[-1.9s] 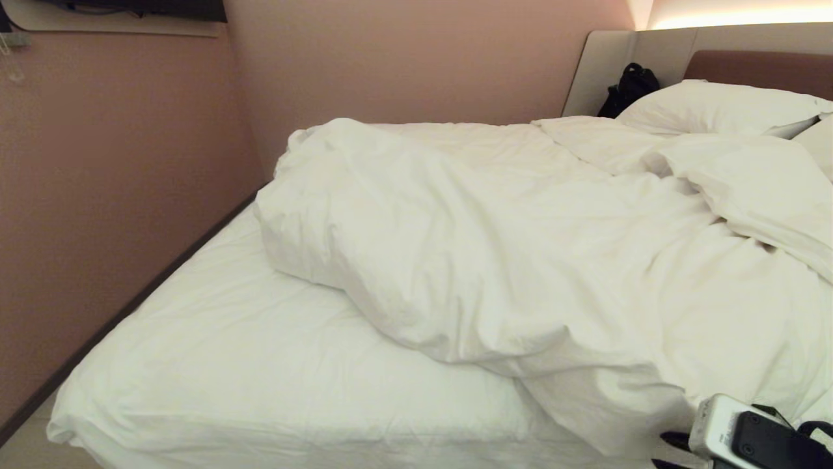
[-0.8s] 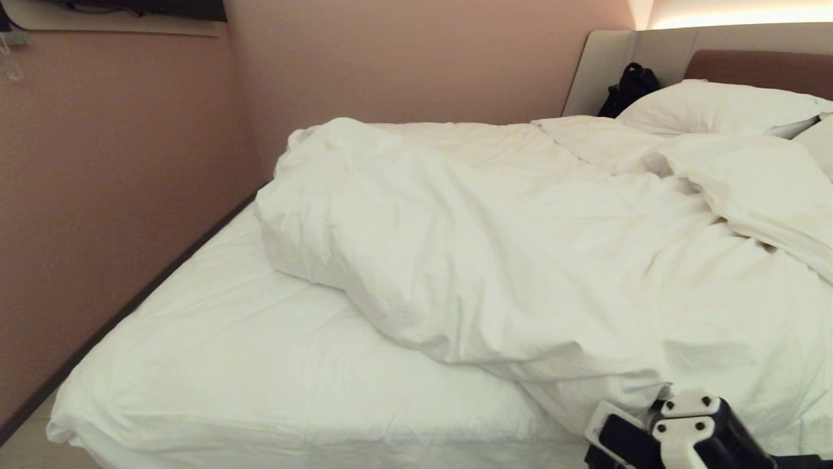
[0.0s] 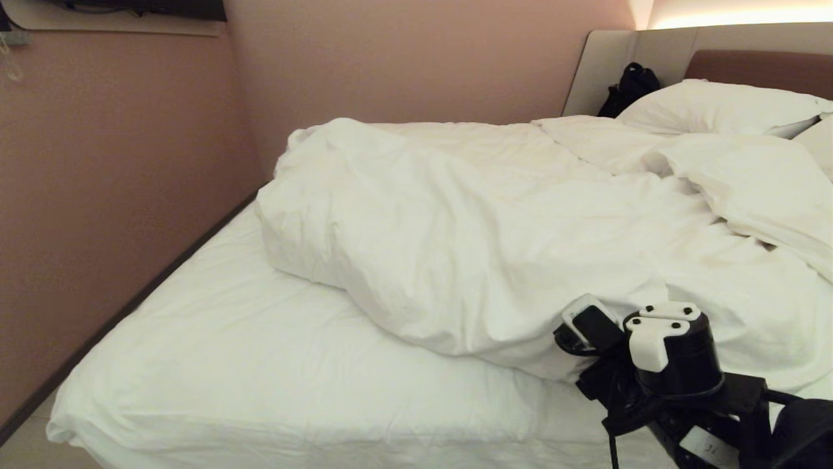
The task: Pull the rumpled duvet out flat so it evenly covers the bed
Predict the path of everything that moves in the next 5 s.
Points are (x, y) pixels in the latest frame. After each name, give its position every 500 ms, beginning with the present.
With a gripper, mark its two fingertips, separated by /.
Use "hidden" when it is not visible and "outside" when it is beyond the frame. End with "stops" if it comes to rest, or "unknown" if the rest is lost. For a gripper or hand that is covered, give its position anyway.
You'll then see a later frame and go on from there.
white duvet: (568, 244) (564, 236) (560, 227) (553, 204) (579, 176) (583, 178) (578, 185) (571, 193) stops
robot's right gripper: (568, 353)/(624, 310) (589, 317)/(619, 299) (614, 279)/(617, 278) (665, 174)/(669, 173) (721, 98)/(727, 96) (738, 101)/(744, 100) (721, 114)/(726, 113) (702, 133)/(707, 132) (705, 131)/(710, 130) (701, 133)/(706, 132) (698, 134)/(704, 133)

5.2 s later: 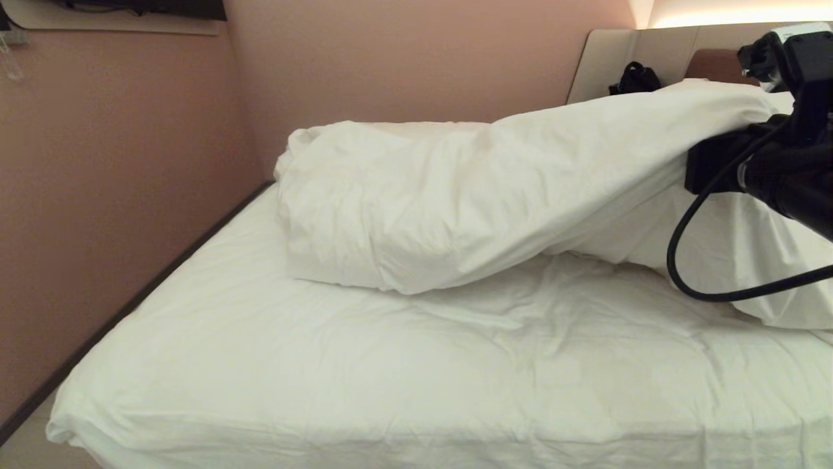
white duvet: (570, 195) (573, 187) (577, 173) (573, 179) (568, 188) (566, 190) (566, 189) (568, 184) stops
robot's left gripper: outside (80, 314)/(83, 314) (259, 252)/(261, 252) (353, 258)/(354, 258) (365, 270)/(366, 271) (380, 285)/(382, 285) (392, 283)/(394, 283) (399, 256)/(401, 257) (387, 244)/(388, 245) (399, 262)/(425, 278) (407, 258)/(446, 283)
robot's right gripper: (695, 136)/(700, 136) (697, 117)/(702, 116) (701, 84)/(706, 84) (697, 94)/(702, 94) (684, 108)/(688, 109) (680, 111)/(685, 111) (681, 110)/(685, 110) (688, 100)/(693, 100) stops

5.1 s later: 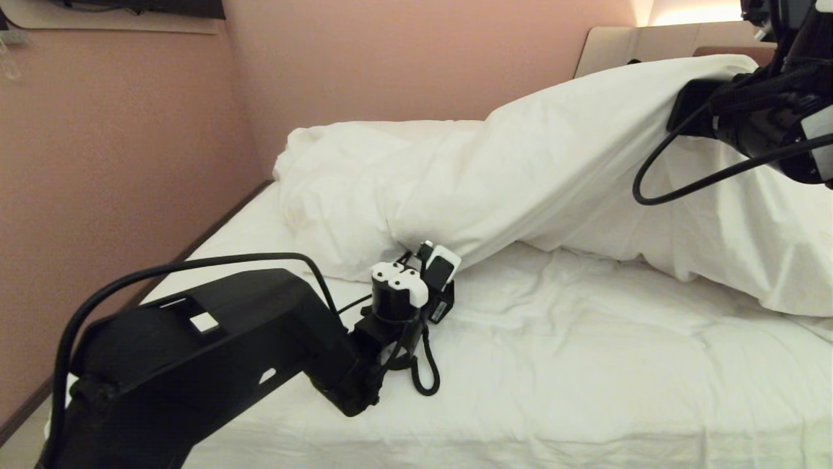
white duvet: (570, 180) (573, 171) (570, 166) (566, 161) (563, 157) (556, 161) (548, 172) (536, 182) (533, 192) (527, 200) (527, 211)
robot's left gripper: (406, 252)/(447, 277) (368, 224)/(411, 244) (325, 172)/(373, 187) (316, 158)/(367, 172) (328, 155)/(352, 161) (307, 121)/(309, 122) (283, 110)/(286, 111) (248, 83)/(251, 84) (245, 91)/(248, 91) (244, 93)/(247, 93) (229, 94)/(232, 95)
robot's right gripper: (689, 94)/(694, 94) (703, 85)/(708, 85) (715, 82)/(720, 83) (712, 84)/(717, 84) (711, 85)/(716, 85) (693, 105)/(698, 105) (678, 120)/(682, 121) (662, 149)/(666, 149) (645, 175)/(649, 175) (632, 170)/(675, 179) (639, 174)/(704, 186)

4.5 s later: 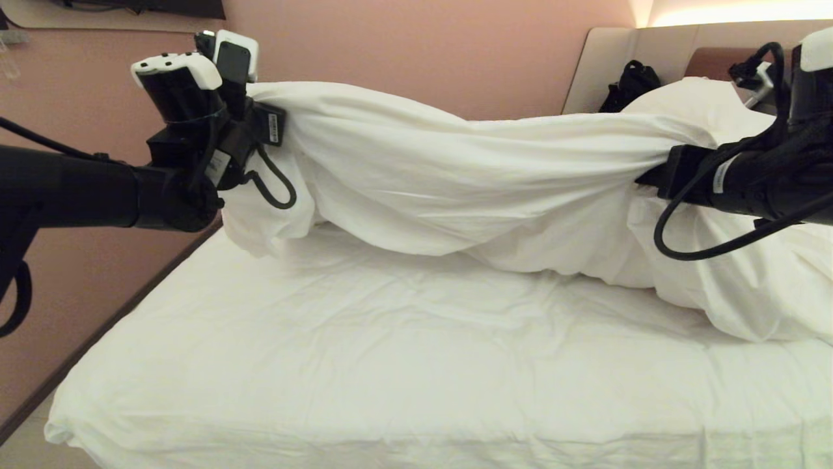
white duvet: (527, 199) (527, 210) (531, 238) (516, 248) (489, 249) (473, 251) (467, 249) (461, 245) (452, 247) (443, 252) (433, 257)
robot's left gripper: (244, 93)/(247, 94) (230, 94)/(233, 95) (207, 100)/(210, 101) (171, 98)/(175, 99) (116, 104)/(120, 105) (87, 90)/(92, 91) (90, 84)/(95, 85) (76, 60)/(81, 61) (65, 48)/(71, 49) (44, 29)/(49, 30) (50, 79)/(55, 81)
robot's right gripper: (632, 171)/(673, 179) (636, 172)/(700, 184) (658, 232)/(721, 226) (586, 245)/(646, 215) (523, 285)/(582, 246) (453, 300)/(515, 247) (373, 330)/(444, 250) (336, 344)/(407, 263) (337, 330)/(403, 260) (368, 287)/(398, 260) (399, 233)/(399, 233)

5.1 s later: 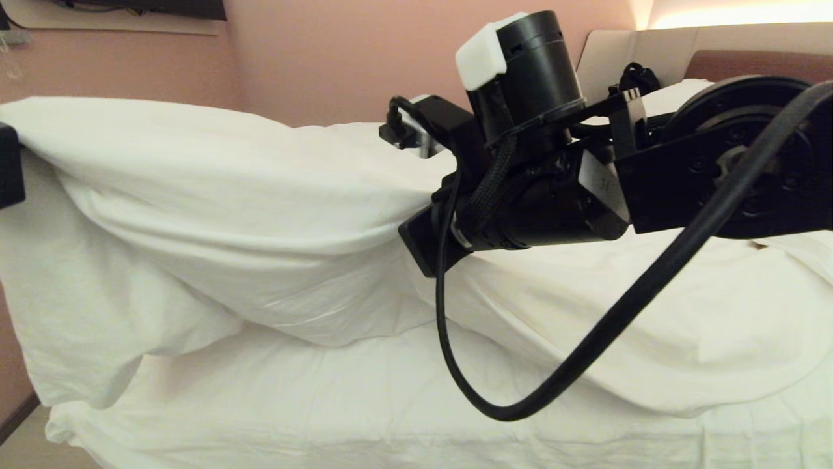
white duvet: (431, 258) (429, 263) (428, 269) (428, 273) (442, 264) (455, 254) (453, 241) (466, 253) stops
robot's left gripper: (47, 115)/(52, 117) outside outside (5, 188)/(10, 189) (25, 93)/(29, 93) (120, 140)/(123, 141) (109, 153)/(113, 153) (120, 156)/(124, 157) (128, 153)/(131, 153) (144, 150)/(148, 150) (164, 149)/(167, 149)
robot's right gripper: (405, 222)/(405, 222) (419, 214)/(419, 214) (424, 212)/(424, 212) (446, 205)/(447, 205) (466, 194)/(467, 194) (483, 211)/(484, 211) (471, 210)/(498, 204) (455, 193)/(507, 182) (425, 204)/(466, 196) (405, 242)/(405, 242) (385, 277)/(385, 277)

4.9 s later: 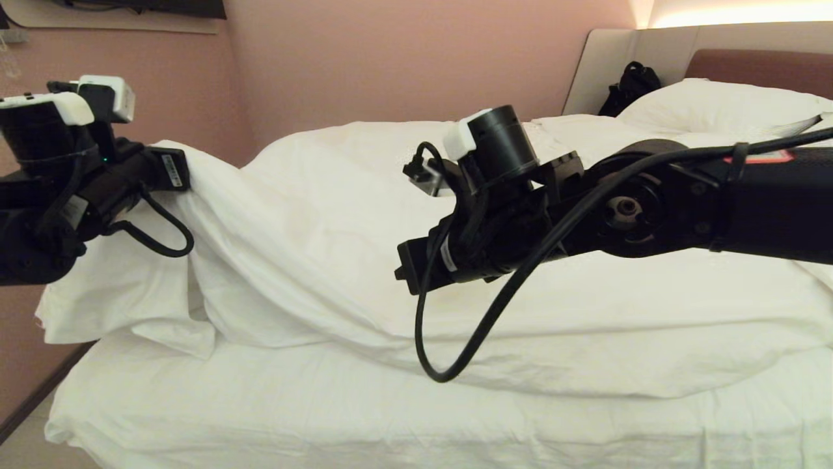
robot's left gripper: (159, 149)/(162, 149) (173, 148)/(176, 148) (166, 150)/(198, 150) (160, 170)/(218, 173) (138, 201)/(211, 204) (146, 164)/(220, 163) (149, 146)/(222, 142) (139, 125)/(215, 118) (104, 104)/(191, 94) (92, 205)/(183, 200) (22, 240)/(129, 230)
robot's right gripper: (390, 269)/(390, 269) (380, 285)/(381, 285) (381, 282)/(381, 282) (380, 288)/(381, 288) (381, 283)/(381, 283) (348, 306)/(349, 306) (312, 338)/(313, 338) (327, 347)/(328, 347) (385, 297)/(386, 297) (385, 288)/(385, 288) (428, 230)/(429, 230)

